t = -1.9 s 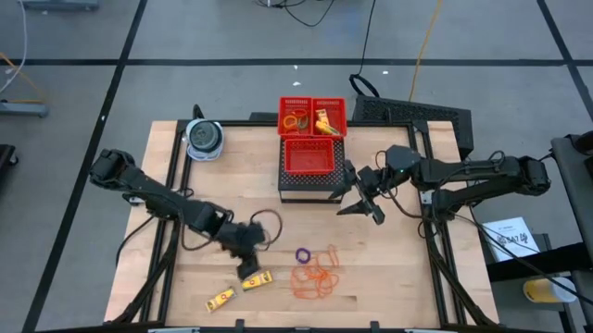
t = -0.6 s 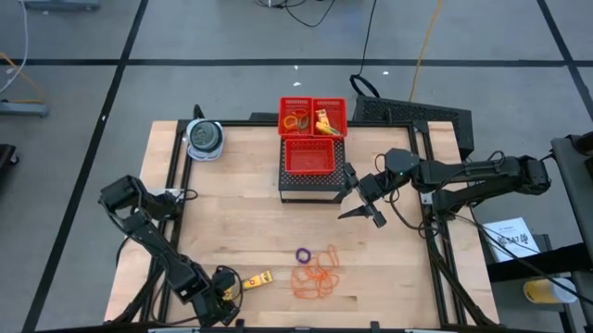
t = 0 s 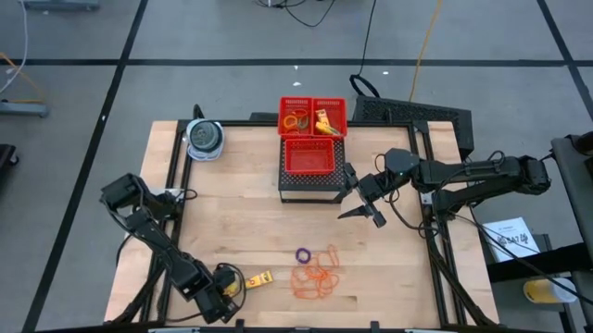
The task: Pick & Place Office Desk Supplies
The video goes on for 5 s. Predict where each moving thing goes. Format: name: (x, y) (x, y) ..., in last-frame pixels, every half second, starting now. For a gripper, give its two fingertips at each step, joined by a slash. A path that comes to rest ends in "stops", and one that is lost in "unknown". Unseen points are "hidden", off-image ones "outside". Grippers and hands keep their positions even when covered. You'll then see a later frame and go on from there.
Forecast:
yellow glue tube: (226, 292) (241, 260) (273, 225) (301, 210) (308, 206) (308, 205) (306, 205) (306, 205) (306, 204) (303, 206) (299, 209)
yellow glue tube: (256, 281) (266, 280) stops
robot's left gripper: (220, 292)/(226, 298) (238, 265)/(242, 269) (270, 225)/(273, 230) (301, 209)/(302, 216) (309, 208)/(311, 215) (311, 206)/(312, 214) (311, 206)/(312, 213) (310, 205)/(312, 212) (310, 206)/(312, 213) (310, 209)/(311, 217) (310, 215)/(311, 222)
robot's right gripper: (338, 216)/(331, 204) (338, 216)/(331, 204) (338, 216)/(331, 205) (329, 203)/(328, 193) (322, 206)/(319, 190) (306, 207)/(304, 189) (306, 214)/(302, 196) (299, 213)/(296, 195) stops

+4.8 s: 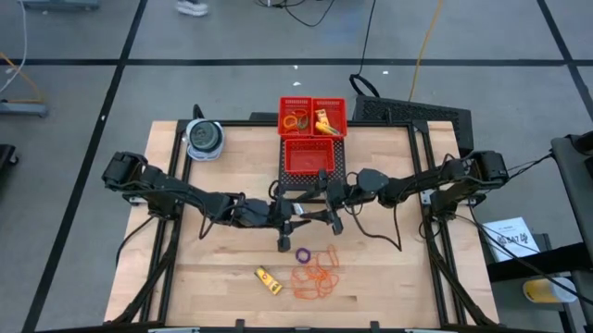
yellow glue tube: (299, 209) (299, 209) (299, 208) (299, 207) (312, 186) (318, 166) (323, 145) (328, 124) (329, 121) (330, 121) (334, 125)
robot's left gripper: (310, 216)/(311, 223) (310, 213)/(311, 220) (310, 213)/(311, 220) (308, 207)/(310, 215) (306, 204)/(311, 223) (305, 201)/(311, 220) (305, 196)/(312, 215) stops
robot's right gripper: (300, 213)/(296, 198) (301, 220)/(297, 204) (300, 216)/(298, 206) (299, 213)/(298, 208) (306, 195)/(305, 190) (324, 122)/(326, 118) (330, 108)/(333, 105) (327, 111)/(333, 103) (330, 110)/(335, 101) (341, 124)/(344, 120) (339, 128)/(340, 127)

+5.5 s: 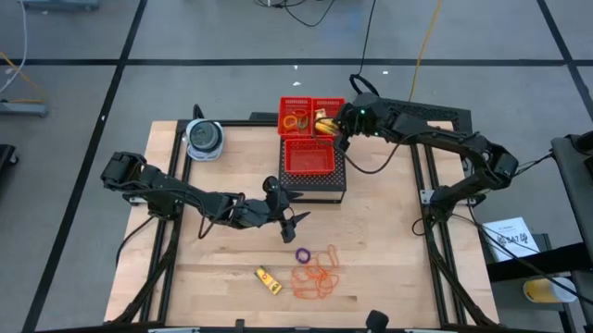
yellow glue tube: (268, 279) (268, 279) (268, 279) (269, 281) (277, 274) (284, 259) stops
robot's left gripper: (303, 195)/(310, 213) (301, 208)/(305, 227) (286, 243)/(280, 261) (277, 262)/(268, 280) (275, 270)/(268, 287) (283, 241)/(282, 260) (279, 249)/(275, 268) (284, 241)/(282, 260) (304, 226)/(304, 244) (305, 235)/(305, 252) (299, 242)/(299, 248)
robot's right gripper: (333, 121)/(333, 121) (336, 129)/(336, 129) (338, 161)/(338, 161) (337, 171)/(337, 170) stops

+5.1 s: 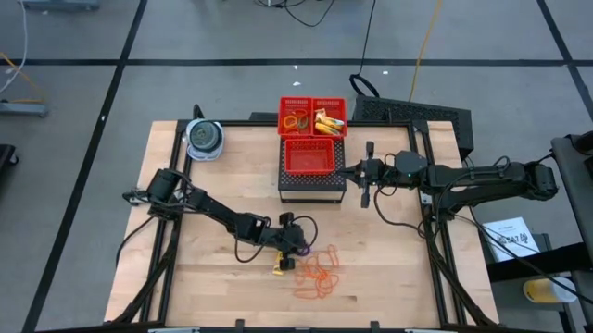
yellow glue tube: (280, 258) (280, 258) (281, 258) (281, 258) (281, 258) (281, 258) (281, 258) (281, 258) (284, 258) (292, 260) (292, 264)
purple hair tie: (303, 249) (300, 229) (296, 210) (296, 160) (292, 117) (289, 124) stops
robot's left gripper: (299, 244)/(299, 246) (302, 235)/(302, 235) (295, 204)/(295, 204) (291, 137)/(292, 139) (286, 111)/(288, 113) (283, 109)/(290, 115) (296, 151)/(298, 163) (280, 240)/(277, 252) (285, 243)/(282, 254) (289, 233)/(290, 244) (291, 251)/(291, 262)
robot's right gripper: (337, 171)/(337, 171) (342, 170)/(342, 170) (357, 179)/(357, 179) stops

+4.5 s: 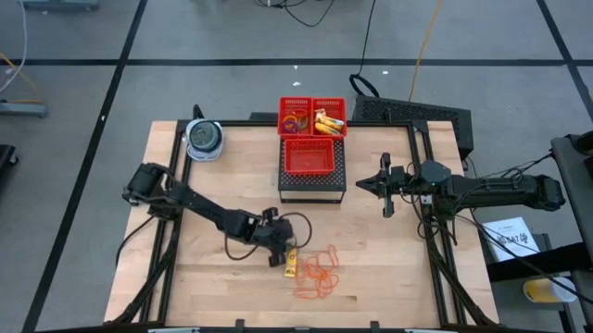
yellow glue tube: (292, 260) (292, 264) (293, 268) (284, 260) (275, 252) (268, 245) hidden hidden hidden hidden (271, 241)
robot's left gripper: (289, 233)/(290, 244) (291, 251)/(291, 262) (294, 265)/(291, 276) (289, 265)/(288, 275) (264, 234)/(267, 244) (258, 244)/(255, 256) (276, 258)/(272, 268) (278, 242)/(278, 253) (269, 242)/(277, 249) (262, 240)/(273, 247) (262, 245)/(272, 251)

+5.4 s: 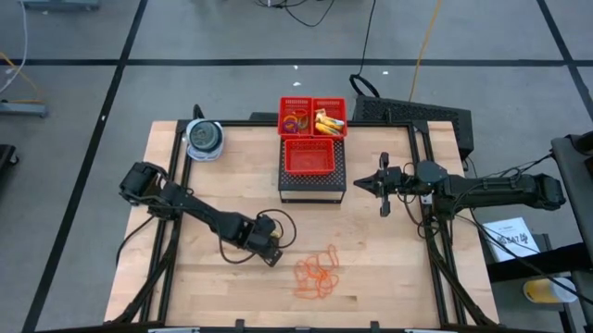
yellow glue tube: (272, 240) (296, 230) (304, 222) (313, 213) (316, 209) (319, 198) (329, 147) (335, 110) (337, 107) (333, 110) (330, 111)
robot's left gripper: (264, 244)/(269, 249) (294, 231)/(296, 236) (316, 214)/(317, 220) (317, 213)/(318, 219) (317, 210)/(318, 217) (317, 204)/(321, 223) (311, 203)/(314, 225) (309, 198)/(314, 218) stops
robot's right gripper: (354, 182)/(354, 182) (354, 184)/(354, 183) (342, 214)/(340, 203) (316, 217)/(313, 199) (314, 212)/(312, 203) (315, 201)/(314, 196) (330, 140)/(332, 136) (331, 106)/(333, 103) (335, 101)/(338, 98) (334, 105)/(339, 97) (332, 108)/(339, 99)

